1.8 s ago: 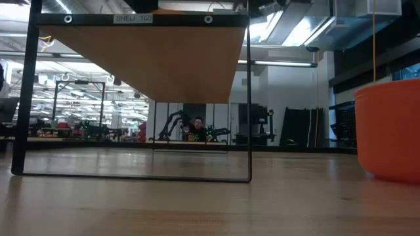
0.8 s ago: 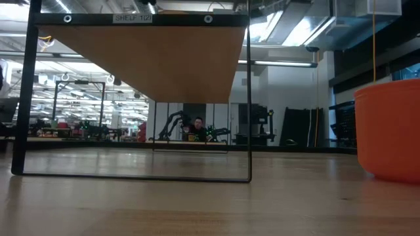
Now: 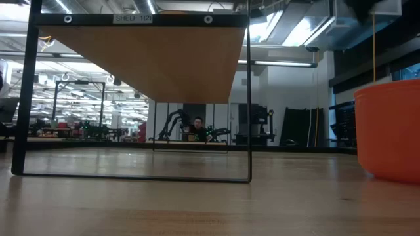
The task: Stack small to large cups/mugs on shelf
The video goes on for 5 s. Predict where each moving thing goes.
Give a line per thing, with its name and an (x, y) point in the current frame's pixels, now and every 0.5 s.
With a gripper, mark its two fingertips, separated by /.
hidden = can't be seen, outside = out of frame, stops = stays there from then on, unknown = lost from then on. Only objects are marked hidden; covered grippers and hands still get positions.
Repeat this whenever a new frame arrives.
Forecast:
large orange mug: (404, 130) (404, 130) (404, 130) (404, 130) (403, 130) (402, 130) (401, 129) (398, 128) (393, 129) (388, 130) (376, 131)
right gripper: (360, 24)/(366, 22) (387, 73)/(396, 71) (390, 88)/(401, 86) (393, 103)/(405, 102) (394, 112)/(407, 111) (393, 118)/(406, 117) (391, 121)/(405, 119) (390, 121)/(403, 119) (371, 122)/(388, 121) (353, 123)/(372, 122) (338, 104)/(352, 102)

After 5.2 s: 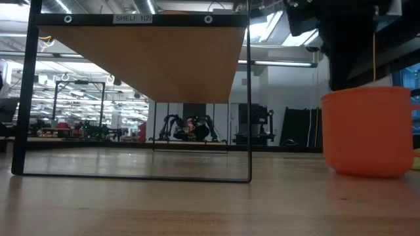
large orange mug: (369, 132) (369, 132) (369, 132) (369, 132) (370, 132) (373, 132) (360, 115) (308, 53) (246, 11) (209, 1) (174, 1)
right gripper: (333, 90)/(343, 88) (369, 79)/(383, 78) (370, 83)/(390, 85) (380, 104)/(399, 105) (385, 127)/(402, 127) (389, 132)/(399, 132) (376, 109)/(383, 109) (319, 41)/(326, 41) outside outside outside

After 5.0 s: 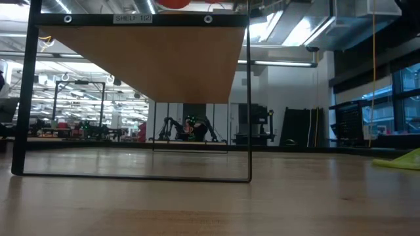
large orange mug: (174, 1) (159, 1) (161, 2) (153, 2) (159, 2) stops

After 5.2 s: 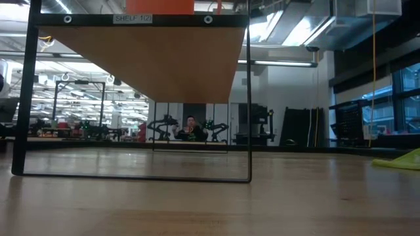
left gripper: outside outside (68, 8)/(85, 1) (72, 28)/(89, 22) (78, 61)/(95, 56) (83, 94)/(101, 91) stops
right gripper: outside outside (330, 23)/(336, 21) (328, 34)/(335, 37) (323, 54)/(334, 63) (319, 73)/(333, 89) (320, 79)/(333, 90) (321, 84)/(333, 90) stops

